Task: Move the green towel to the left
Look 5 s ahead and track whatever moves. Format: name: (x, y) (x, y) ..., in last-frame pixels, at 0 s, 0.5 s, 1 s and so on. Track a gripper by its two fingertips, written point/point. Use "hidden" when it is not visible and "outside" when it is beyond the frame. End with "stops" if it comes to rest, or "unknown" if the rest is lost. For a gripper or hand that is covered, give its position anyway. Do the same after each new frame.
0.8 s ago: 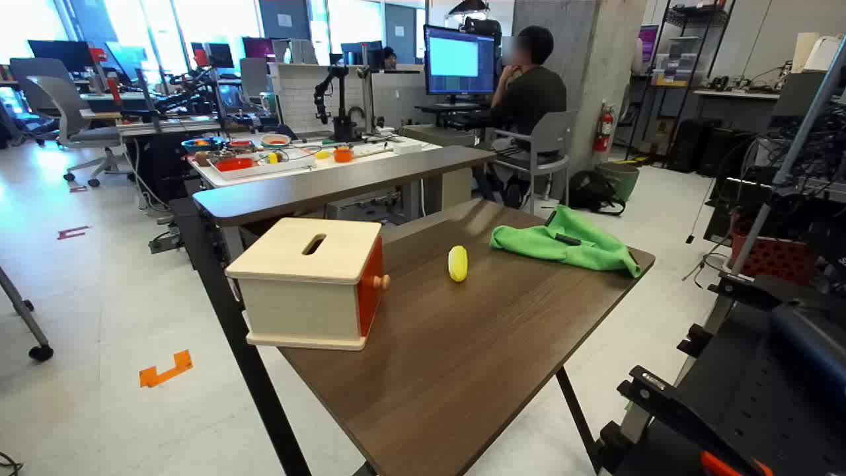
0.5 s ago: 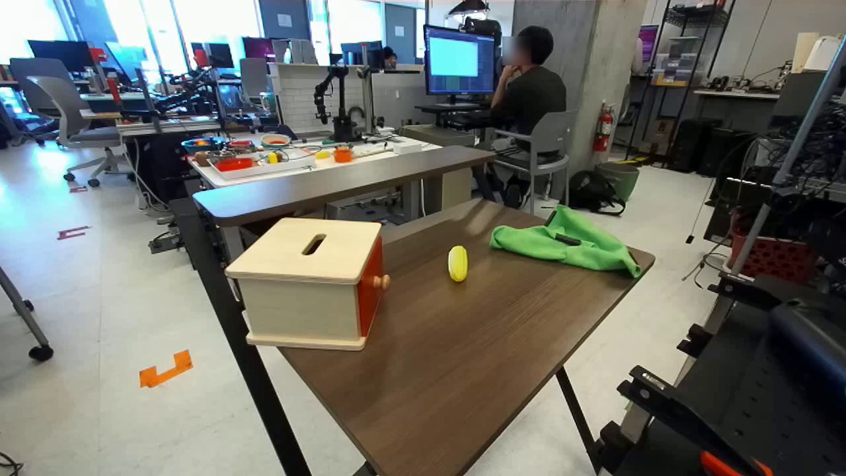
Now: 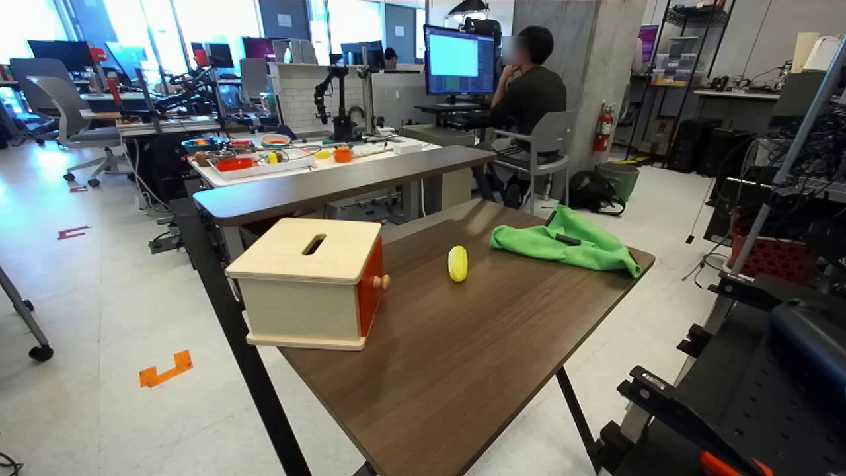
gripper: outside outside (703, 26)/(611, 37) (664, 156)/(598, 162) (636, 189)/(583, 191) (607, 214)/(560, 214) (595, 243)/(549, 243) (575, 255)/(529, 255) (566, 265)/(520, 267) (571, 266)/(526, 268) (562, 267)/(517, 268)

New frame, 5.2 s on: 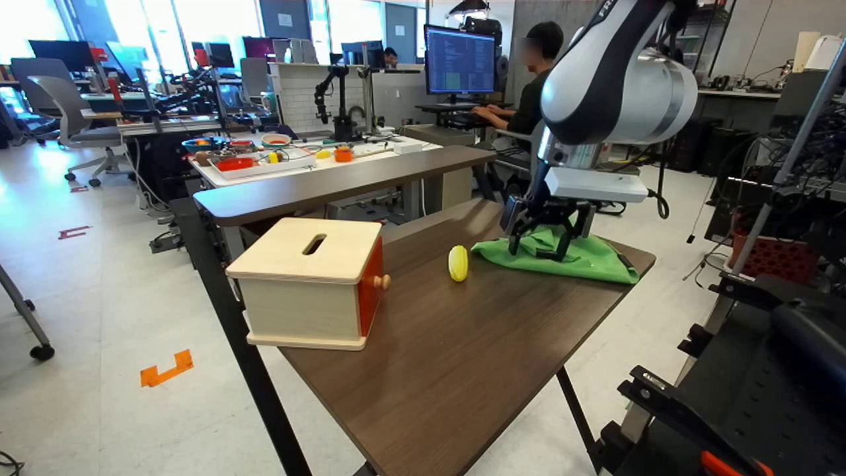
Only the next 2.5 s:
green towel: (558, 253) (558, 253) (556, 254) (550, 260) (531, 271) (502, 287)
yellow toy corn: (457, 263) (457, 263) (457, 263) (456, 263) (438, 276) (402, 300)
gripper: (559, 255)/(514, 254) (583, 233)/(539, 231) (597, 261)/(553, 262) (588, 265)/(544, 267) (568, 277)/(524, 282) (540, 288)/(494, 295)

